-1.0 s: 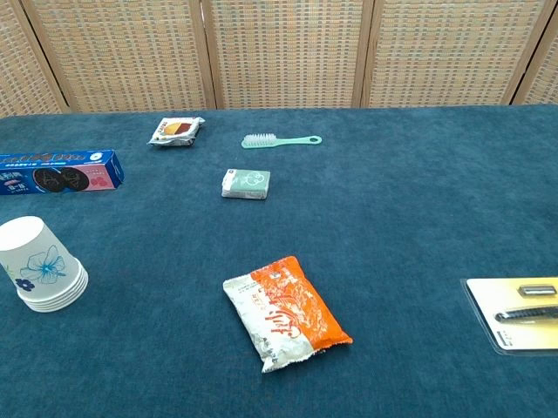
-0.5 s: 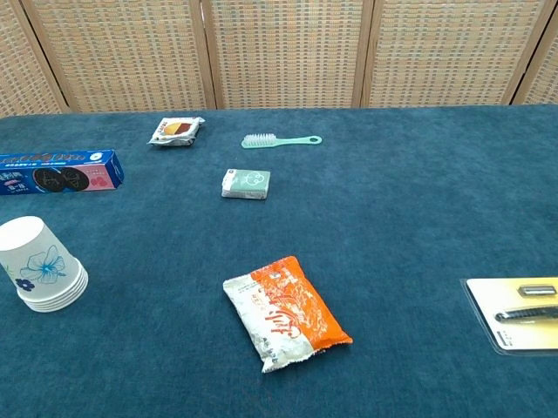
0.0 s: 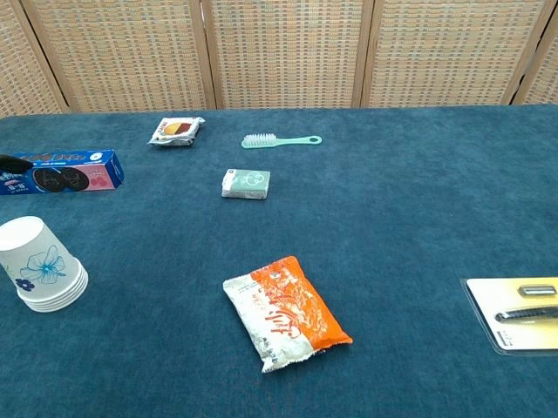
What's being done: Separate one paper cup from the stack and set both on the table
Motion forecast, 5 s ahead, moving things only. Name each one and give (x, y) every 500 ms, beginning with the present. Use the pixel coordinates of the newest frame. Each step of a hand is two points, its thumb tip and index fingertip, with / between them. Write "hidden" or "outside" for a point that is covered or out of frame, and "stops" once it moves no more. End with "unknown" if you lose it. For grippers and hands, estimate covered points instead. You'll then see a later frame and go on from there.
stack of floral paper cups: (41, 262) (41, 262) (38, 260) (55, 202) (155, 112) (294, 93) (352, 98) (361, 104) (364, 104) (364, 101) (371, 97)
floral paper cup: (45, 269) (45, 269) (44, 267) (65, 209) (169, 117) (307, 96) (364, 99) (372, 104) (375, 104) (376, 100) (382, 94)
left robot hand: (0, 253)/(33, 165) (10, 274)/(50, 211) (22, 270)/(31, 226) (32, 205)/(14, 174) (129, 101)/(129, 86) (271, 74)/(264, 76) (330, 80)/(323, 87) (338, 85)/(331, 92) (341, 90)/(334, 96) (343, 92)/(336, 98) (345, 94)/(337, 99)
right robot hand: outside outside outside outside outside outside (488, 85)/(453, 9) (437, 108)/(405, 50) (409, 84)/(396, 50) (405, 82)/(385, 55) (408, 78)/(390, 63)

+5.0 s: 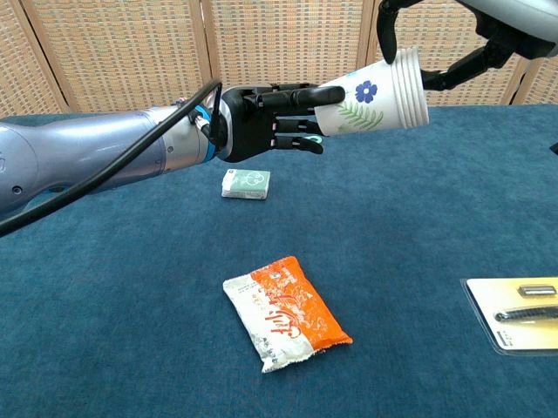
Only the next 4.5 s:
stack of floral paper cups: (371, 97) (374, 98) (376, 99) (320, 95) (221, 77) (146, 138) (82, 187) (80, 210) (93, 218) (93, 218)
floral paper cup: (382, 94) (385, 94) (390, 95) (421, 75) (462, 98) (483, 152) (486, 194) (459, 215) (452, 229) (443, 258)
left robot hand: (345, 94)/(337, 99) (347, 97)/(339, 102) (348, 100)/(340, 104) (297, 91)/(293, 94) (198, 72)/(197, 70) (122, 132)/(121, 106) (63, 183)/(68, 155) (56, 208)/(68, 164) (57, 197)/(78, 129) (40, 173)/(71, 95)
right robot hand: (408, 78)/(390, 63) (411, 77)/(392, 61) (414, 78)/(396, 63) (462, 51)/(446, 34) (500, 74)/(482, 63) (499, 133)/(482, 137) (485, 191)/(468, 197) (457, 207)/(432, 212) (469, 177)/(358, 165) (492, 143)/(384, 85)

